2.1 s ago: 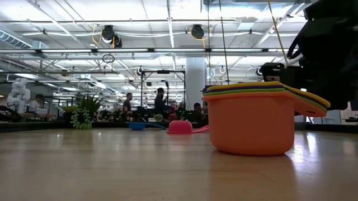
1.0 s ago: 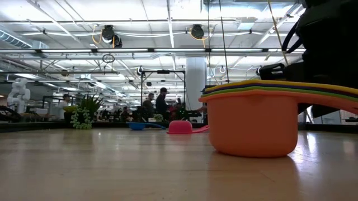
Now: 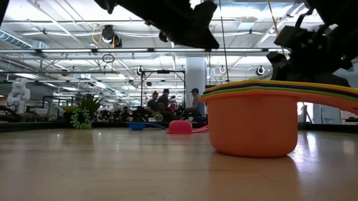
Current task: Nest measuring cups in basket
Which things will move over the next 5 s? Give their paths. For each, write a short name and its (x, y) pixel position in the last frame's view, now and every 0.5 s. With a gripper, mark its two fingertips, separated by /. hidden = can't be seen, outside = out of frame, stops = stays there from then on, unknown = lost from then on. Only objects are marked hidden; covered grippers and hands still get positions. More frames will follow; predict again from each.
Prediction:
robot's left gripper: (210, 47)/(217, 47) (205, 64)/(210, 66) (208, 65)/(212, 68) (224, 78)/(227, 82) (244, 94)/(248, 99) (231, 104)/(234, 109) (230, 103)/(233, 109) (234, 104)/(237, 109) (243, 113)/(246, 119) (254, 110)/(257, 114) (237, 116)/(240, 121)
robot's right gripper: (262, 104)/(259, 100) (278, 84)/(273, 87) (291, 77)/(288, 88) (288, 63)/(287, 77) (278, 95)/(284, 105) (277, 125)/(285, 133) (270, 123)/(278, 131) (260, 112)/(275, 127) (259, 110)/(274, 125) (259, 110)/(274, 125) (260, 112)/(275, 127)

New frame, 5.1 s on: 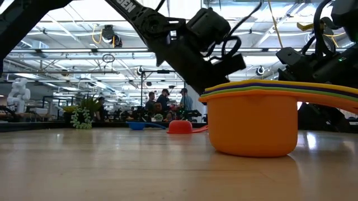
teal measuring cup: hidden hidden hidden hidden (279, 126) (275, 98) (273, 64) (289, 28) (314, 16) (324, 22) (319, 21)
robot's left gripper: (241, 116)/(245, 120) (254, 119)/(258, 123) (261, 116)/(265, 119) (261, 116)/(264, 120) (245, 100)/(248, 103) (236, 75)/(239, 78) (221, 41)/(223, 45) (231, 5)/(229, 17) outside outside outside/(265, 5)
robot's right gripper: (260, 112)/(275, 127) (260, 112)/(275, 127) (260, 112)/(275, 126) (263, 115)/(273, 126) (273, 126)/(273, 127) (280, 95)/(280, 95) (297, 69)/(297, 70) (336, 11)/(336, 11) outside outside outside

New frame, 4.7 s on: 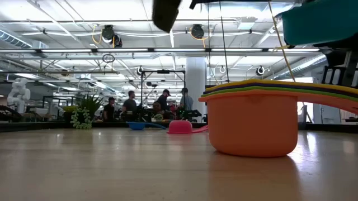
teal measuring cup: (324, 21) (316, 21) (301, 25) (286, 29) (292, 25) (301, 17) (307, 12) (313, 7) (314, 9) (310, 25) (311, 27)
robot's left gripper: outside outside/(264, 7) outside/(256, 18) (261, 3)/(246, 32) (254, 13)/(240, 38) (260, 10)/(255, 18) outside/(272, 4) outside outside (277, 1)/(276, 2) outside
robot's right gripper: outside outside (348, 7)/(348, 7) (325, 16)/(325, 16) (331, 14)/(331, 14) outside outside outside outside/(320, 7) outside/(288, 23) outside/(268, 13)

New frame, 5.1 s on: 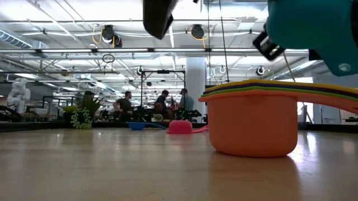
teal measuring cup: (311, 27) (272, 9) hidden hidden hidden hidden hidden hidden hidden hidden hidden
robot's left gripper: outside outside outside outside outside outside outside outside outside outside (278, 123)/(287, 125)
robot's right gripper: outside (284, 13)/(262, 28) outside outside outside outside outside outside outside outside outside

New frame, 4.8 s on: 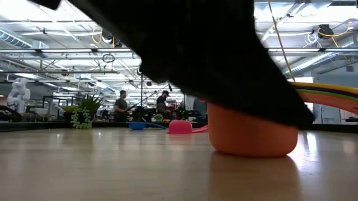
robot's left gripper: (290, 117)/(301, 118) (249, 127)/(254, 131) (230, 130)/(234, 133) (246, 136)/(251, 139) (271, 140)/(277, 143) (265, 135)/(271, 136) (265, 128)/(271, 128) (238, 77)/(243, 76) (221, 77)/(226, 77) (229, 84)/(234, 84) (245, 106)/(252, 106)

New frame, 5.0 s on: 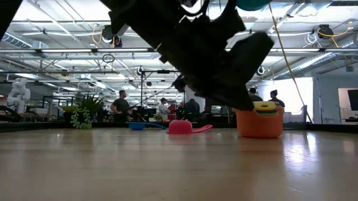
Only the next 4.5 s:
nested stack of orange, green, purple and yellow measuring cups: (260, 119) (260, 119) (260, 119) (260, 119) (260, 119) (260, 119) (260, 119) (261, 115) (263, 110) (264, 107)
teal measuring cup: (253, 1) hidden hidden hidden (185, 33) (226, 56) (267, 78) (268, 84) (269, 89) (270, 94)
robot's left gripper: (245, 106)/(252, 106) (258, 103)/(265, 103) (213, 101)/(218, 101) (160, 24)/(163, 23) (144, 1)/outside (145, 4)/(148, 2) outside outside outside (206, 16)/(209, 13)
robot's right gripper: outside outside outside outside (212, 10)/(212, 10) (246, 4)/(246, 4) (286, 42)/(286, 42) (289, 66)/(289, 66) (289, 72)/(289, 72) (290, 72)/(290, 72)

